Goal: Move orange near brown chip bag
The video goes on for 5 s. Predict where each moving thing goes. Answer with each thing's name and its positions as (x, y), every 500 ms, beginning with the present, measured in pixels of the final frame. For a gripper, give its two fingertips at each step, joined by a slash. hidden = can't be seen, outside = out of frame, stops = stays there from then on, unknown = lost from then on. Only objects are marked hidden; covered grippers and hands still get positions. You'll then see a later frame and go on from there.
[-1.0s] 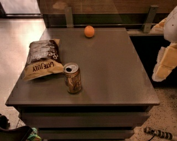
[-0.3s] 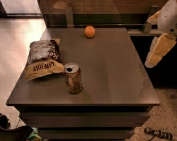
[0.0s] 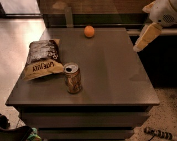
robot gripper: (136, 50)/(143, 10) (124, 38)/(137, 2) (114, 31)/(131, 1) (107, 30)/(123, 2) (100, 30)/(116, 3) (91, 33)/(105, 11) (82, 37)/(95, 20) (82, 38)/(92, 25) (82, 36)/(85, 29) (81, 35)/(84, 29) (81, 35)/(83, 29)

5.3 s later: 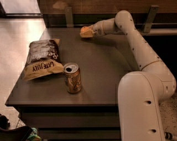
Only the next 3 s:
orange: (85, 32) (89, 28) (92, 25) (92, 26) (82, 48) (80, 53) (77, 57)
robot gripper: (80, 34)/(83, 29) (83, 31)/(86, 25) (86, 29)/(89, 22) (85, 31)/(89, 22) (75, 53)/(79, 45) (73, 57)/(76, 49) (70, 61)/(74, 53)

